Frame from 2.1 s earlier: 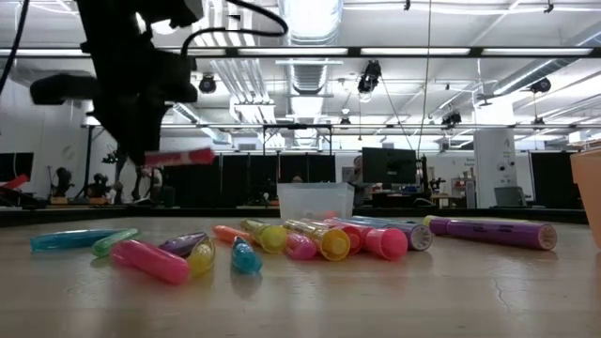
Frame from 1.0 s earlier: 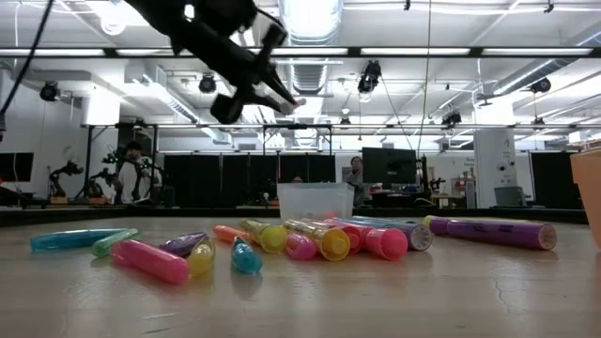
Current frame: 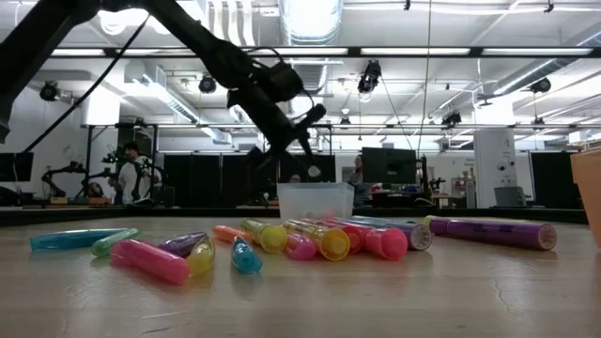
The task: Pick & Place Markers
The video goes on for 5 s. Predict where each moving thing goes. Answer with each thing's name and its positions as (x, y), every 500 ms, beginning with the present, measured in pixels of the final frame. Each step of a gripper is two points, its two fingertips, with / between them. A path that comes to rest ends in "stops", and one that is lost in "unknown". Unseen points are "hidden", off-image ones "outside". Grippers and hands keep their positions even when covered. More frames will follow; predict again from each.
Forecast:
red marker: (314, 171) (310, 208) (310, 213) stops
robot's left gripper: (308, 165)/(313, 161) (304, 172)/(316, 161) (304, 99)/(314, 84) (263, 2)/outside outside outside outside outside outside outside outside
robot's right gripper: outside outside outside outside (362, 30)/(371, 33) (332, 69)/(351, 82) (366, 127)/(385, 134) (382, 142)/(402, 150) (304, 102)/(322, 116) (298, 114)/(311, 125) (375, 149)/(391, 155)

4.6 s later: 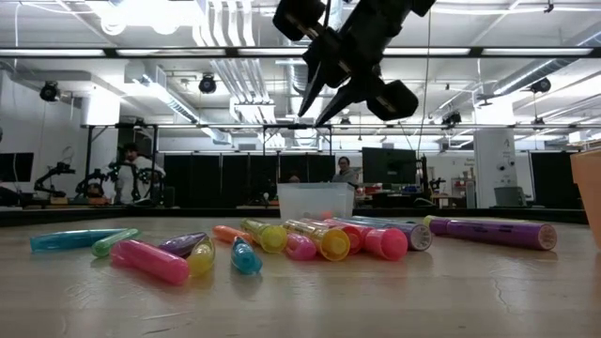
purple marker: (492, 232) (492, 232) (492, 232) (492, 232) (492, 232) (495, 232) (491, 178) (482, 87) (477, 33) hidden hidden
robot's right gripper: (301, 116)/(314, 126) (380, 152)/(399, 158) (420, 179)/(449, 185) (429, 219)/(454, 223) (411, 201)/(433, 206) (443, 220)/(464, 222) (452, 242)/(464, 242) (384, 147)/(392, 151) (496, 37)/(512, 41) outside outside

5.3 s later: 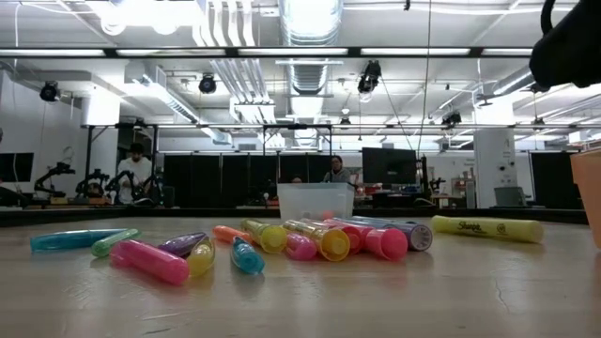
yellow Sharpie highlighter: (487, 228) (487, 228) (487, 228) (487, 228) (487, 228) (478, 175) (467, 108) (489, 46) (582, 21) hidden hidden
robot's right gripper: outside outside (452, 119)/(475, 122) (453, 177)/(471, 176) (473, 221)/(501, 219) (490, 242)/(510, 240) (446, 175)/(453, 176) (484, 31)/(497, 33) outside outside outside

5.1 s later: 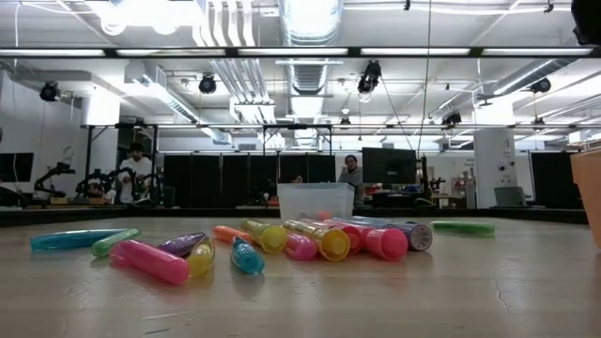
teal highlighter: (385, 226) (385, 226) (385, 226) (385, 226) (385, 226) (395, 218) (460, 76) hidden hidden hidden hidden
robot's right gripper: outside (548, 30)/outside (381, 102)/(409, 110) (330, 177)/(352, 181) (346, 219)/(367, 219) (357, 221)/(365, 221) (419, 100)/(429, 101) outside outside outside (417, 96)/(447, 101)

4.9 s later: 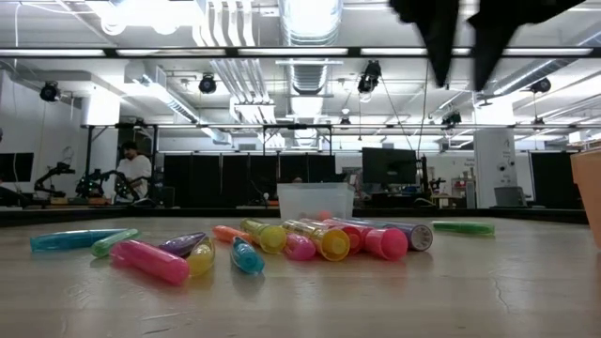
translucent purple highlighter: (393, 233) (393, 233) (393, 233) (396, 233) (399, 197) (507, 80) hidden hidden hidden hidden hidden
translucent amber highlighter: (318, 238) (318, 238) (318, 238) (310, 239) (306, 239) (308, 239) (312, 239) stops
magenta gel highlighter: (296, 245) (296, 245) (296, 245) (287, 246) stops
translucent yellow highlighter: (266, 235) (266, 235) (266, 235) (256, 234) (251, 234) stops
robot's right gripper: (442, 87)/(474, 91) (349, 136)/(373, 142) (353, 187)/(372, 191) (359, 225)/(378, 227) (372, 225)/(383, 225) (443, 103)/(457, 105) outside outside outside (546, 80)/(595, 84) (347, 123)/(375, 132)

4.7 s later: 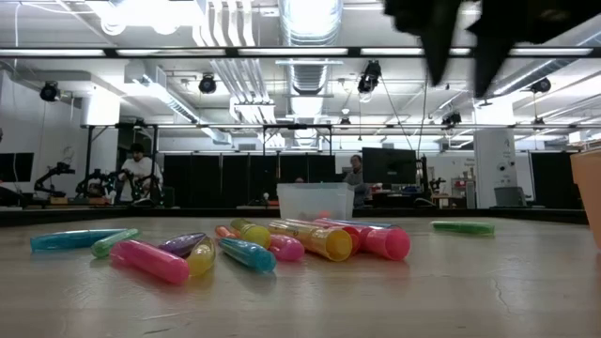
dark blue highlighter: (362, 231) (362, 231) (362, 231) (363, 231) (384, 192) (469, 108) (590, 13) hidden hidden hidden hidden
robot's right gripper: (437, 87)/(474, 97) (319, 148)/(342, 156) (313, 206)/(336, 210) (322, 229)/(346, 231) (339, 216)/(347, 217) (398, 99)/(408, 101) (549, 38)/(566, 37) outside outside outside (509, 24)/(543, 29)

